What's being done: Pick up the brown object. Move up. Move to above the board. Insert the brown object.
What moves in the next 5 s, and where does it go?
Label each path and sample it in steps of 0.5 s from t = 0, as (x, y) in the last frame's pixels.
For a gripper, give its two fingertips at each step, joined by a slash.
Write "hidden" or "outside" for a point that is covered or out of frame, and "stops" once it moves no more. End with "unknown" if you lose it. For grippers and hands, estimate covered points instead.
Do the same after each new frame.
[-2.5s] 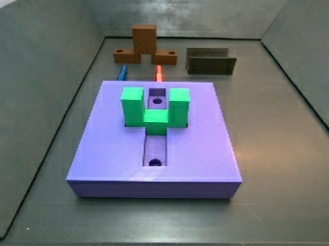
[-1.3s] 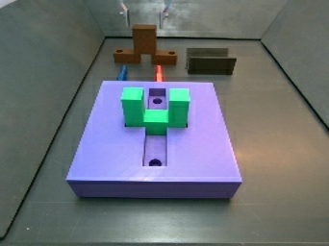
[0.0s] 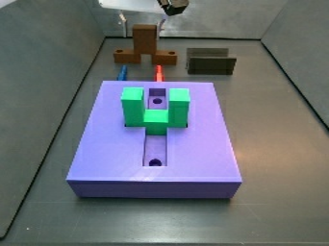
brown T-shaped block: (145, 46) (142, 46) (140, 45) (140, 43) (140, 34) (140, 14) hidden hidden hidden hidden hidden
gripper: (156, 38)/(126, 35) (155, 39)/(126, 36) (145, 37)/(131, 36) (145, 35)/(132, 34) (147, 34)/(134, 33) (148, 15)/(133, 14) outside outside outside outside outside

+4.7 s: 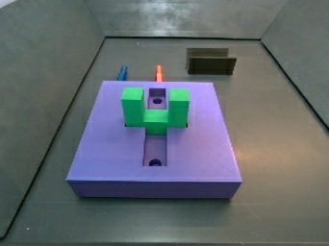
brown T-shaped block: hidden (144, 0) (142, 2) (142, 9) (150, 26) (158, 53) (151, 76) (148, 89) (151, 97) (155, 106) (156, 112)
gripper: outside outside outside outside outside (158, 24)/(156, 13) (150, 56)/(152, 43) (150, 72)/(153, 59) (158, 83)/(159, 70) (158, 86)/(160, 73) (158, 94)/(160, 80)

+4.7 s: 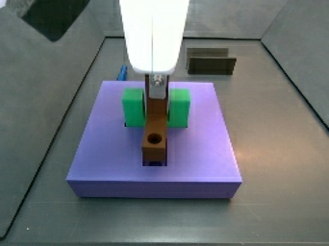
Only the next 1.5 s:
brown T-shaped block: (156, 110) (156, 114) (156, 118) (155, 121)
gripper: (158, 89)/(159, 76) (156, 94)/(158, 80) (154, 96)/(155, 82) (154, 104)/(155, 89)

